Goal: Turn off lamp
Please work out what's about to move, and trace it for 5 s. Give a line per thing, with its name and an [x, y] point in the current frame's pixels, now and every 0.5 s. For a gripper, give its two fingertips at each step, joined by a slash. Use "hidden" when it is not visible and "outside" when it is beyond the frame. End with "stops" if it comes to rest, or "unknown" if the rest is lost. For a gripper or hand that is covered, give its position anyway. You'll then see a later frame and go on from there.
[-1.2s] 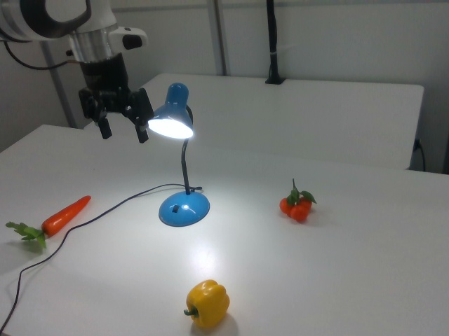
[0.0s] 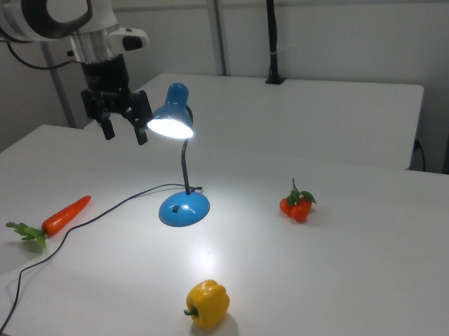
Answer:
black robot gripper: [110, 138]/[143, 143] [124, 147]/[130, 148] [134, 160]/[139, 161] [144, 174]/[148, 175] [152, 188]/[156, 188] [159, 201]/[163, 202] [166, 212]/[170, 213] [170, 213]/[174, 213] [170, 213]/[174, 213] [168, 216]/[171, 217] [165, 221]/[168, 221]

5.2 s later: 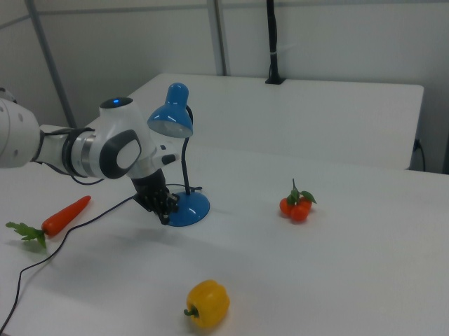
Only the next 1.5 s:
black robot gripper: [163, 223]/[167, 223] [145, 193]/[149, 193] [127, 165]/[132, 166] [118, 153]/[123, 153]

